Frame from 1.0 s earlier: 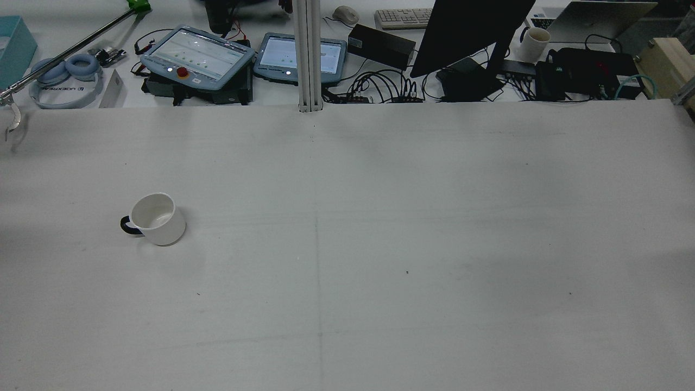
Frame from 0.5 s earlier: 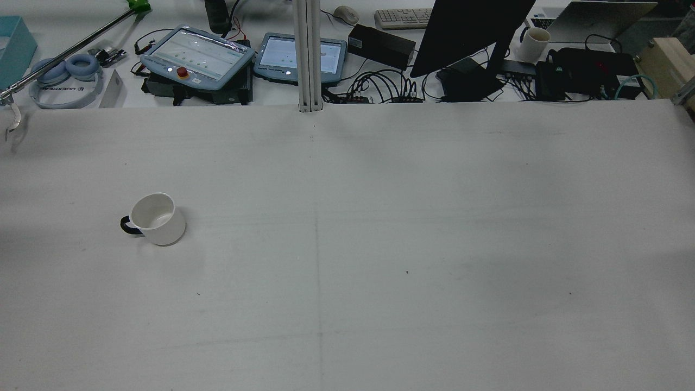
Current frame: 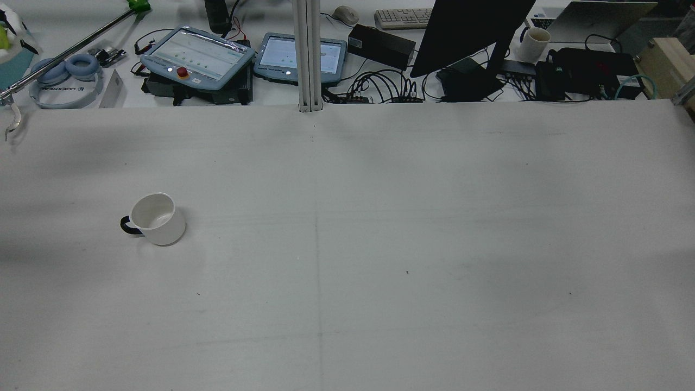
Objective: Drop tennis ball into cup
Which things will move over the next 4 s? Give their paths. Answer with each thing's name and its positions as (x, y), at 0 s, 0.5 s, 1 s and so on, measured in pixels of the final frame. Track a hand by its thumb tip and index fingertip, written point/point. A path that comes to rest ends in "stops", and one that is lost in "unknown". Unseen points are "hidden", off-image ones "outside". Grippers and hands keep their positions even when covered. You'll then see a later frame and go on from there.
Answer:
yellow tennis ball: (0, 38) (128, 137) (128, 144) (121, 152) (115, 157) (136, 188) (156, 215) stops
five-fingered robot hand: (16, 49)/(38, 53) (144, 157)/(170, 153) (145, 163)/(174, 157) (139, 171)/(180, 131) (133, 178)/(175, 121) (123, 193)/(169, 119) (103, 190)/(150, 104) (71, 158)/(113, 67) outside

